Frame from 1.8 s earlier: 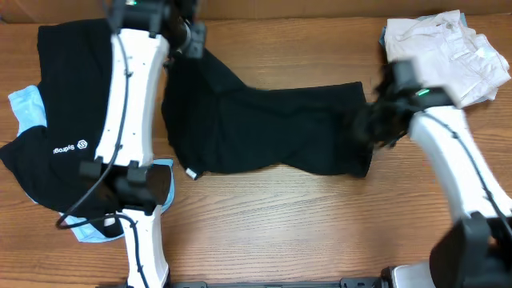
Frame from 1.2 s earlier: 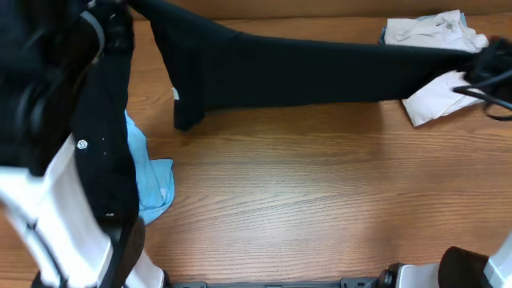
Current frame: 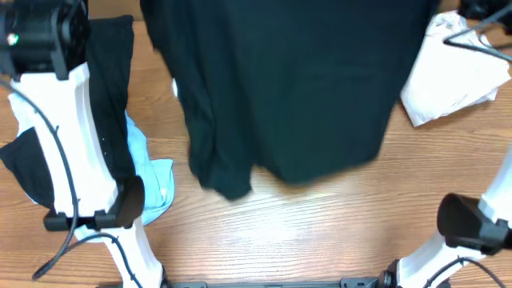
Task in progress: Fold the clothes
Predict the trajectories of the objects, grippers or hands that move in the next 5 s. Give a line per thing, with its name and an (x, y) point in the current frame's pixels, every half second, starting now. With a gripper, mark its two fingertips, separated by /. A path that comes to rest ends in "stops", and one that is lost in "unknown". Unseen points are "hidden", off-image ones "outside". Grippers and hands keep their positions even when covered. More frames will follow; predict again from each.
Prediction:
black t-shirt: (287, 82) (276, 71) (265, 60) (258, 49) (266, 50) (264, 103) (284, 68) (288, 14) (245, 51) (262, 66) (276, 98)
robot's left gripper: outside outside (101, 7)/(101, 7) (117, 34)/(117, 34) (29, 13)/(29, 13) outside outside outside (126, 52)/(126, 52) (147, 75)/(147, 75) (159, 146)/(160, 146)
robot's right gripper: outside outside (420, 8)/(420, 8) (427, 27)/(427, 27) (490, 22)/(490, 22) (508, 20)/(509, 20) outside outside (397, 41)/(397, 41) (403, 65)/(404, 65) (402, 151)/(402, 152)

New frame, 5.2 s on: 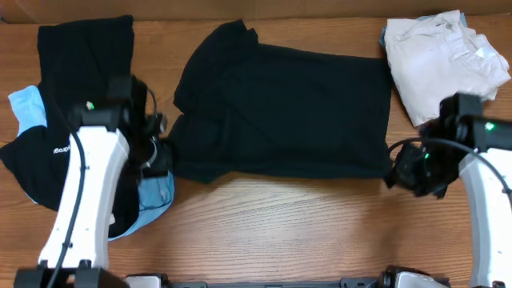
black t-shirt: (282, 111) (285, 116) (289, 121) (292, 122) (294, 122) (294, 122) (294, 122) (293, 122) (290, 123) (280, 126) (279, 126)
robot's left gripper: (167, 174)/(167, 174) (170, 195)/(170, 195) (164, 155)/(164, 155) (189, 113)/(190, 113) (198, 92)/(200, 92) (177, 109)/(215, 109) (181, 152)/(206, 153) (184, 144)/(204, 144) (188, 147)/(194, 147) (144, 141)/(177, 142) (166, 79)/(205, 86)
robot's right gripper: (393, 183)/(394, 183) (390, 220)/(390, 221) (395, 208)/(396, 208) (401, 179)/(401, 179) (402, 163)/(403, 163) (390, 147)/(411, 165) (389, 139)/(413, 157) (389, 140)/(413, 158) (388, 141)/(413, 158) (383, 145)/(407, 163) (339, 135)/(364, 146)

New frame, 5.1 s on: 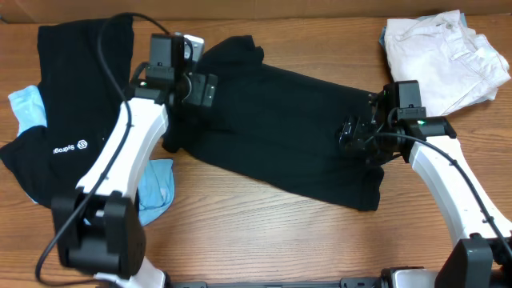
black t-shirt: (278, 126) (279, 127) (279, 128) (272, 142) (267, 148) stops
robot's left gripper: (174, 73)/(212, 83) (195, 99)/(226, 111) (190, 125)/(223, 130) (181, 158)/(216, 162) (172, 147)/(210, 149) (177, 35)/(217, 41) (196, 43)/(227, 53) (204, 57)/(228, 65) (216, 58)/(217, 58) (195, 53)/(196, 53) (189, 56)/(190, 56)
robot's right gripper: (337, 135)/(362, 145) (338, 137)/(364, 148) (340, 141)/(366, 153) (343, 153)/(371, 165) (344, 144)/(373, 155) (354, 81)/(391, 91) (353, 90)/(388, 97) (353, 91)/(388, 98) (358, 83)/(384, 88) (348, 65)/(371, 69) (341, 70)/(364, 72)

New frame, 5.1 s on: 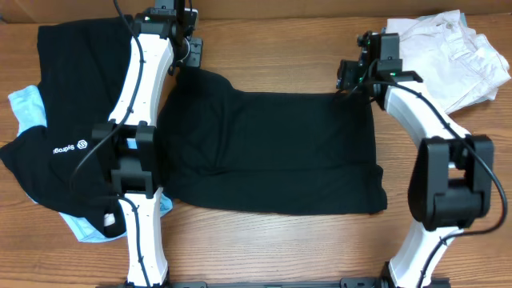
black t-shirt: (265, 148) (265, 148) (264, 151) (264, 153) (264, 158) (265, 166) (265, 166) (268, 165) (277, 160) (284, 157) (257, 158)
robot's left gripper: (189, 58)/(189, 58) (186, 63)/(186, 63) (181, 69)/(182, 69) (172, 70)/(172, 70) (165, 94)/(165, 94) (164, 148)/(177, 149) (156, 124)/(187, 126) (137, 70)/(181, 72) (134, 61)/(180, 62) (128, 53)/(174, 54) (123, 54)/(169, 53)
robot's right gripper: (340, 74)/(362, 76) (349, 85)/(369, 87) (362, 94)/(367, 95) (374, 99)/(374, 99) (380, 133)/(380, 133) (375, 156)/(385, 161) (363, 158)/(392, 173) (364, 185)/(370, 189) (381, 167)/(382, 168) (377, 132)/(377, 133) (275, 140)/(283, 139)

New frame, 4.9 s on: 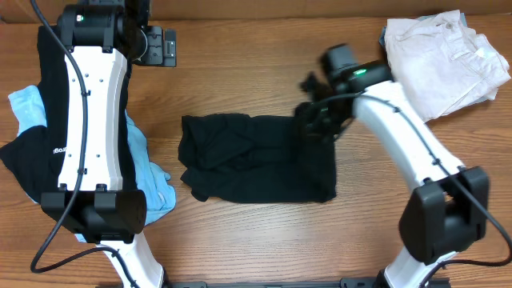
black t-shirt: (258, 158) (257, 158) (257, 158) (257, 158) (252, 156) (245, 153) (233, 149) (251, 155) (262, 155) stops
robot's left gripper: (123, 54)/(169, 53) (136, 68)/(180, 68) (172, 136)/(207, 132) (179, 155)/(212, 151) (188, 148)/(201, 146) (191, 135)/(191, 135) (193, 108)/(194, 108) (251, 117)/(251, 117) (290, 144)/(308, 152) (290, 107)/(327, 123) (201, 84)/(235, 96)
robot's right gripper: (297, 137)/(297, 137) (261, 136)/(297, 137) (323, 110)/(358, 119) (327, 111)/(362, 117) (340, 114)/(350, 116) (312, 151)/(312, 151) (305, 167)/(305, 167) (303, 166)/(303, 166) (369, 103)/(369, 103) (391, 101)/(396, 104) (394, 107)/(400, 111)

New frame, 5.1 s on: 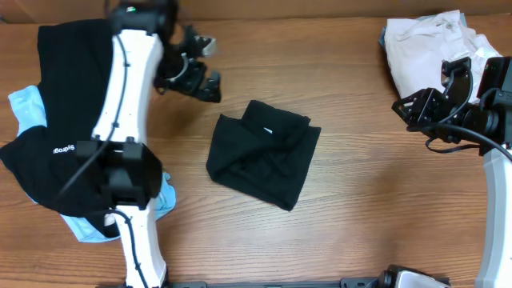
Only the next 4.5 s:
black t-shirt: (263, 154) (263, 154) (264, 152) (273, 158) (279, 162) stops
robot's left gripper: (190, 91)/(222, 99) (224, 115)/(243, 121) (232, 109)/(232, 109) (290, 153)/(290, 153) (286, 169)/(309, 187) (237, 49)/(275, 64) (194, 40)/(234, 46) (193, 42)/(233, 48) (195, 47)/(234, 52) (190, 46)/(229, 51)
robot's right gripper: (394, 107)/(401, 111) (394, 108)/(401, 112) (395, 108)/(403, 112) (394, 109)/(402, 113) (393, 108)/(406, 115) (341, 119)/(355, 123) (272, 163)/(284, 163) (307, 178)/(307, 178) (319, 180)/(332, 182) (308, 147)/(339, 150)

